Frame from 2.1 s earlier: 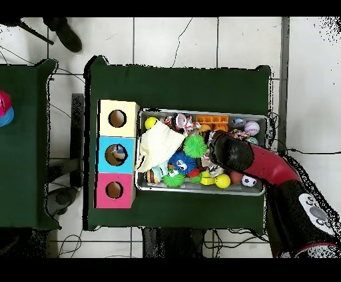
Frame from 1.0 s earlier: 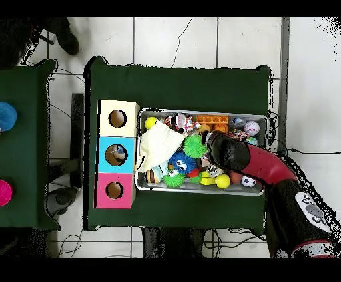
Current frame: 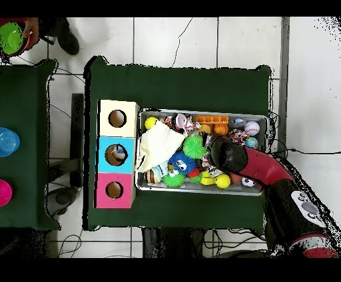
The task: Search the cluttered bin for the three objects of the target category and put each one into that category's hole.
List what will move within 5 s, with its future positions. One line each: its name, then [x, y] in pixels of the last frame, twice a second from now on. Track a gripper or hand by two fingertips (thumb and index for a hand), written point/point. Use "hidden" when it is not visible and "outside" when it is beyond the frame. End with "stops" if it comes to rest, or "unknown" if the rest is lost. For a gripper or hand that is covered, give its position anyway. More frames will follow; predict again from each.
tan plush animal: [205, 131] [206, 131] [208, 132] [209, 132] [213, 132] [218, 131] [219, 132] [214, 135] [205, 139] [189, 144] [177, 146]
green spiky ball: [195, 146] [195, 147] [194, 147] [194, 147] [196, 147] [201, 146] [202, 146] [202, 146] [202, 146] hidden hidden
orange plastic bowl: [11, 36] [9, 35] [9, 34] [9, 34] [8, 34] [9, 35] [10, 36] [15, 38] [19, 39] [18, 38] [13, 34]
green plastic bowl: [9, 38] [7, 36] [7, 34] [7, 34] [6, 34] [6, 36] [8, 37] [13, 38] [16, 40] [15, 39] [10, 34]
human hand: [25, 36]/[28, 47] [22, 35]/[27, 45] [24, 34]/[28, 45] [24, 34]/[28, 44] [22, 34]/[26, 45] [22, 36]/[25, 47] [24, 37]/[28, 48] [29, 38]/[34, 49] [34, 38]/[38, 49] [32, 37]/[37, 48] [27, 32]/[30, 44]
gripper: [209, 136]/[218, 138] [210, 135]/[216, 136] [213, 136]/[213, 136] [214, 136]/[215, 136] [220, 137]/[221, 138] [226, 135]/[226, 135] [225, 136]/[225, 137] [219, 143]/[220, 143] [213, 144]/[213, 144] [194, 147]/[194, 147] [177, 150]/[178, 150]

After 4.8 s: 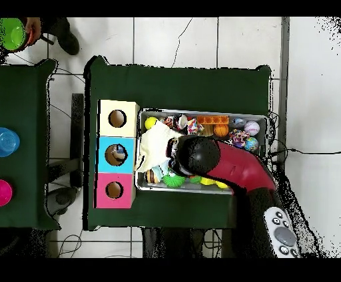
tan plush animal: [177, 146] hidden hidden hidden hidden hidden [145, 155] [145, 155] [143, 156] [143, 157] [145, 158]
orange plastic bowl: [13, 34] hidden hidden hidden [13, 33] [12, 33] [5, 36] [1, 38] hidden hidden hidden
human hand: [27, 32]/[30, 44] outside outside outside [26, 22]/[30, 33] [24, 25]/[29, 37] [12, 32]/[18, 39] outside outside outside [0, 66]/[2, 73]
gripper: [182, 150]/[182, 150] [174, 150]/[174, 150] [175, 152]/[175, 152] [169, 156]/[169, 156] [156, 161]/[156, 161] [150, 164]/[150, 164] [149, 163]/[149, 163] [148, 161]/[148, 161] [144, 162]/[144, 162] stops

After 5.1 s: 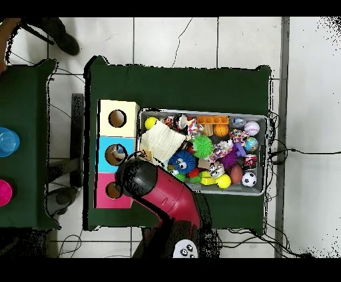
tan plush animal: [145, 158] [146, 159] [145, 159] [147, 153] [145, 143] [139, 136] [140, 138] [146, 143] [148, 145] [146, 148] [142, 151]
blue plastic bowl: [5, 142] [5, 142] [5, 142] [6, 162] stops
orange plastic bowl: hidden [4, 86] [7, 87] [5, 100] [1, 117] [0, 121] stops
human hand: [0, 66]/[2, 73] [7, 68]/[29, 83] [11, 67]/[32, 82] [4, 77]/[29, 92] [1, 89]/[21, 105] [9, 83]/[14, 91] [6, 79]/[11, 88] [4, 79]/[8, 87] [6, 79]/[7, 86] [5, 77]/[11, 79] outside
gripper: [146, 164]/[146, 164] [146, 165]/[146, 165] [145, 165]/[145, 165] [148, 159]/[148, 159] [146, 151]/[146, 151] [139, 142]/[139, 143] [139, 144]/[139, 144] [146, 151]/[146, 151] [149, 152]/[149, 152] [147, 156]/[147, 156] [142, 160]/[142, 160]

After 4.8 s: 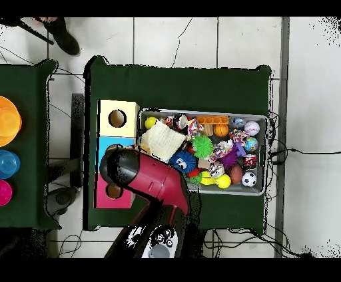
tan plush animal: [143, 151] [139, 151] [136, 149] [140, 147] [149, 148] stops
gripper: [143, 160]/[143, 160] [139, 160]/[139, 160] [133, 155]/[133, 156] [133, 149]/[133, 149] [131, 143]/[137, 152] [133, 143]/[139, 152] [169, 152]/[176, 161] [209, 152]/[218, 161] [235, 148]/[245, 155] [244, 136]/[255, 140] [248, 124]/[259, 128]

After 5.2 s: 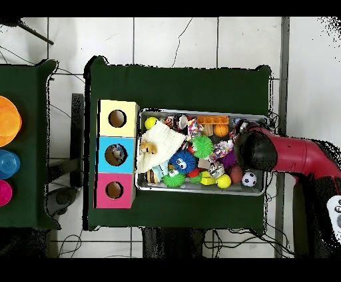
gripper: [248, 122]/[259, 125] [243, 109]/[254, 111] [234, 104]/[245, 105] [230, 102]/[241, 103] [229, 104]/[240, 105] [230, 106]/[240, 107] [233, 109]/[244, 109] [234, 111]/[245, 111] [235, 116]/[246, 116] stops

